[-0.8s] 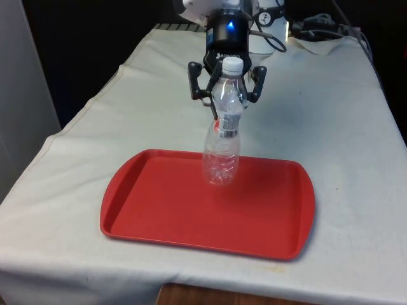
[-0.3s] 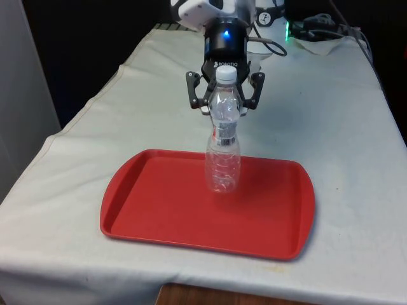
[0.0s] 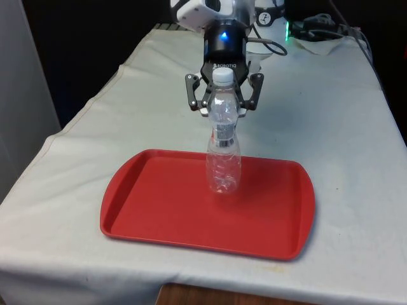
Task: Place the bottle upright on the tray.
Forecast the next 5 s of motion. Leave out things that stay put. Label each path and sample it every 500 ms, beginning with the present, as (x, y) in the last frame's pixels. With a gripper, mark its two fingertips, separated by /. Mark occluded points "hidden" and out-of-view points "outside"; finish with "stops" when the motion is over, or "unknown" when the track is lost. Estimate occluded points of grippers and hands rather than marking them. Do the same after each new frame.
clear plastic bottle with white cap: (223, 133) (218, 140) (217, 142) (209, 150) (202, 157) (198, 161) (197, 162) stops
black two-finger gripper: (214, 132)/(233, 133) (208, 139)/(228, 140) (207, 140)/(226, 142) (199, 147)/(219, 149) (192, 153)/(212, 156) (188, 156)/(208, 159) (183, 155)/(212, 159) (170, 149)/(225, 154) (167, 143)/(223, 148) (164, 133)/(221, 139) (159, 117)/(218, 123)

